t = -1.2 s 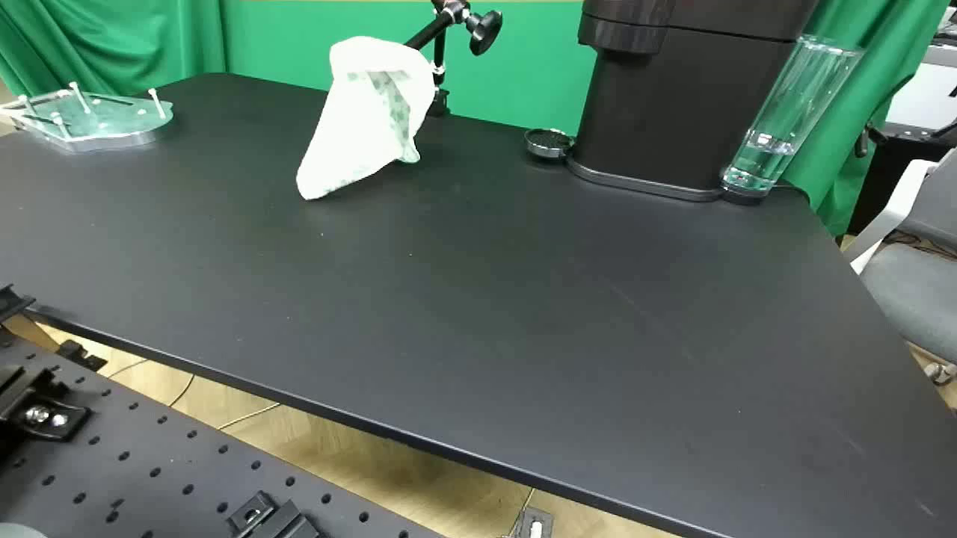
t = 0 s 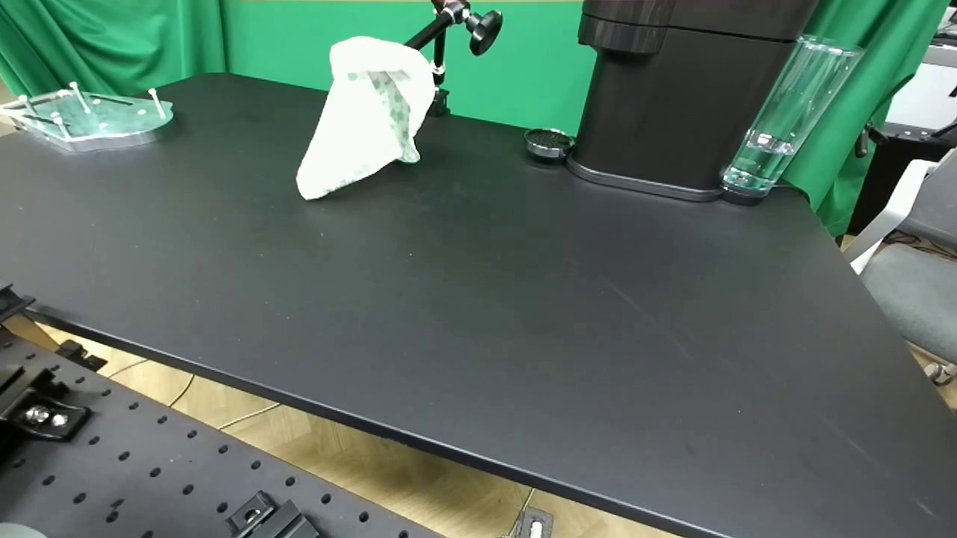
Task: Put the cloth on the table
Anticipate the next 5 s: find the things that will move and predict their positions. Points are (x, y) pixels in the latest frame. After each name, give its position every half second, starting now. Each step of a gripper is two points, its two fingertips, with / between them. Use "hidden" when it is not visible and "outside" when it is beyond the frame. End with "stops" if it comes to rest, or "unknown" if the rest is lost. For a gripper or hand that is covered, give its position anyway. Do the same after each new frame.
white cloth: (366, 115) (366, 115) (366, 115) (366, 115) (366, 115) (366, 115) (366, 115) (369, 116) (368, 115) (369, 142) (370, 179)
black robot gripper: outside outside outside outside (302, 16)/(380, 9) (310, 38)/(383, 29) (329, 60)/(375, 54) (348, 62)/(360, 60) (337, 55)/(344, 53) (327, 72)/(338, 71) (321, 99)/(337, 97)

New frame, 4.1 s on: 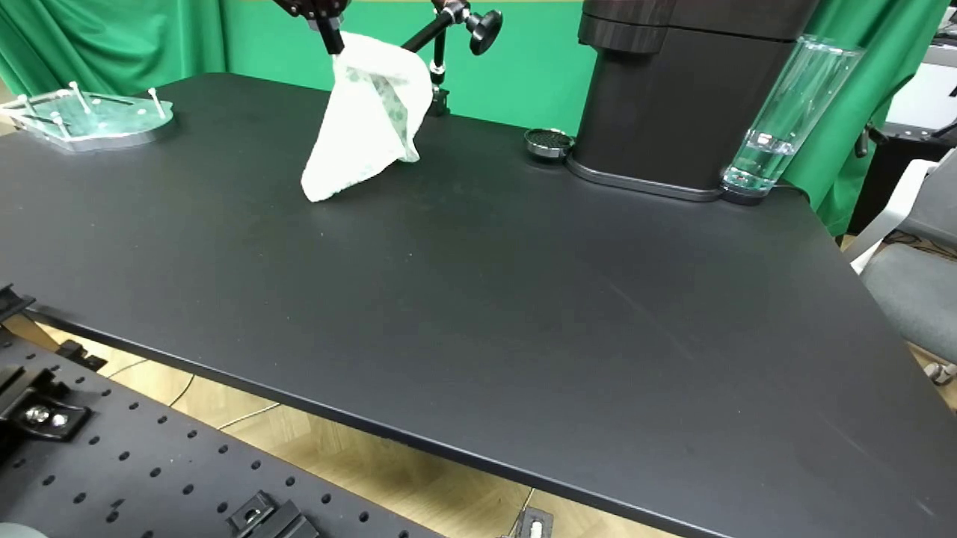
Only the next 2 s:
white cloth: (368, 115) (369, 152) (370, 189) (371, 216) (371, 221)
black robot gripper: (332, 52)/(339, 51) (326, 79)/(338, 78) (320, 106)/(336, 105) (305, 117)/(340, 116) (278, 100)/(354, 97)

